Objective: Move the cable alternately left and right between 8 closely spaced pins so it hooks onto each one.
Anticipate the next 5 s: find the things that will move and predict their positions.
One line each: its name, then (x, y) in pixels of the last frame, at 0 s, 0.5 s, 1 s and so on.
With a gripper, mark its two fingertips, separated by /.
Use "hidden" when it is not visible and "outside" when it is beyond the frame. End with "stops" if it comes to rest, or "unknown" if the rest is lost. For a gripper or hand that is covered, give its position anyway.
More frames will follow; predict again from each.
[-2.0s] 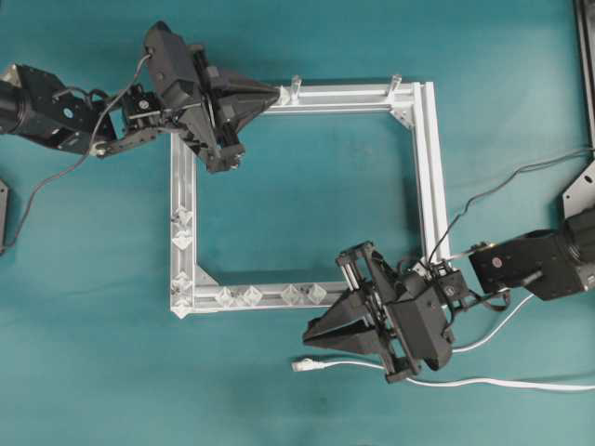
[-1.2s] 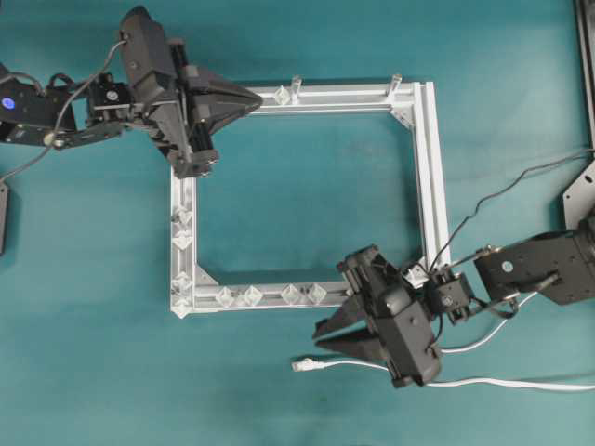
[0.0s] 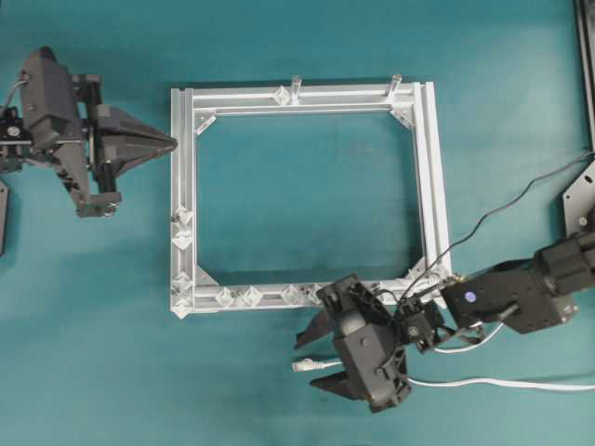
white cable: (470, 348) (470, 348) (470, 347) (473, 346) (475, 345) (480, 345) (487, 345) (494, 339) (494, 335) (493, 334) (488, 326)
left gripper: (177, 141)/(177, 145) (140, 155)/(140, 159) (89, 165)/(89, 168) (71, 169)/(71, 173) stops
right gripper: (295, 348)/(311, 383) (290, 349)/(305, 383) (292, 355)/(298, 372) (302, 354)/(305, 364) (309, 349)/(311, 360) (340, 336)/(342, 347) (383, 317)/(383, 326) (436, 280)/(434, 289) (443, 270)/(441, 279) (442, 264)/(439, 272) (436, 225)/(432, 233)

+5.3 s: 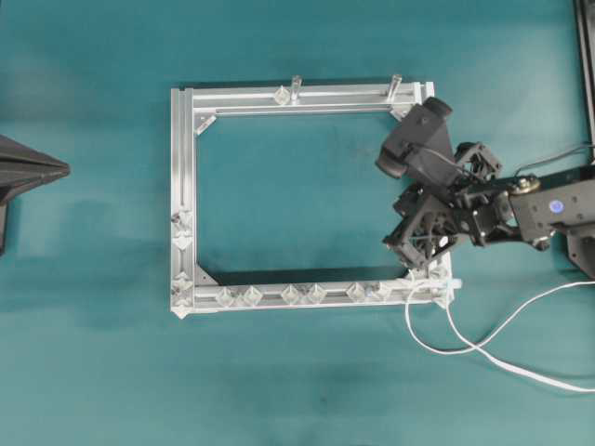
white cable: (485, 321) (478, 320) (471, 320) (474, 324) (476, 327) (477, 325) (476, 324) (475, 324) (474, 324) (472, 324) (466, 322)
right gripper: (431, 202)/(427, 209) (397, 208)/(392, 215) (364, 214)/(358, 221) (366, 247)/(361, 254) (369, 274)/(364, 281) (370, 288)/(365, 296) (368, 299)/(363, 307) (367, 315)/(361, 323) (365, 332)/(360, 339) (359, 343)/(354, 351) (331, 352)/(325, 360)

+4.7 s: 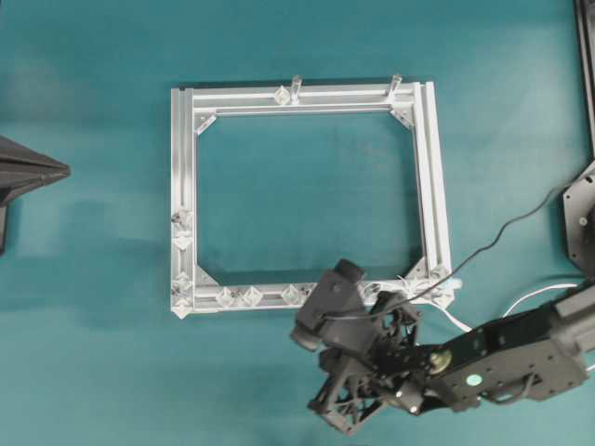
white cable: (470, 323) (463, 321) (461, 321) (461, 319) (461, 318) (461, 317) (460, 316) (459, 315) (455, 312) (452, 310) (444, 307)
right gripper: (354, 346)/(349, 353) (315, 357)/(310, 364) (306, 348)/(300, 356) (299, 320)/(293, 327) (292, 292)/(287, 298) (291, 281)/(285, 288) (290, 275)/(285, 281) (288, 263)/(282, 270) (282, 243)/(276, 250) (276, 223)/(270, 230) (259, 210)/(253, 217)

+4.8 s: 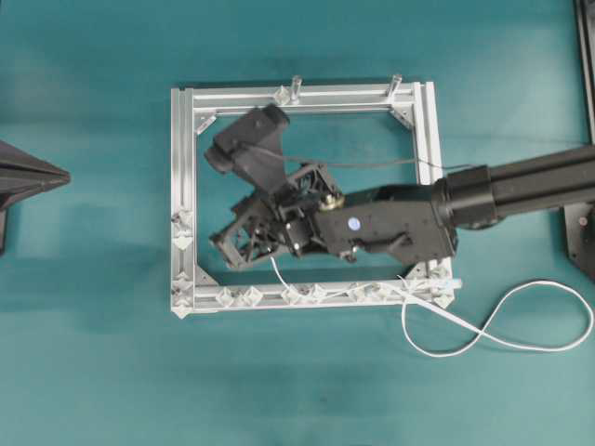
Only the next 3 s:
white cable: (450, 308) (436, 305) (433, 307) stops
right gripper: (272, 212)/(267, 218) (240, 208)/(234, 215) (230, 234)/(225, 240) (230, 259)/(225, 266) (233, 280)/(228, 287) stops

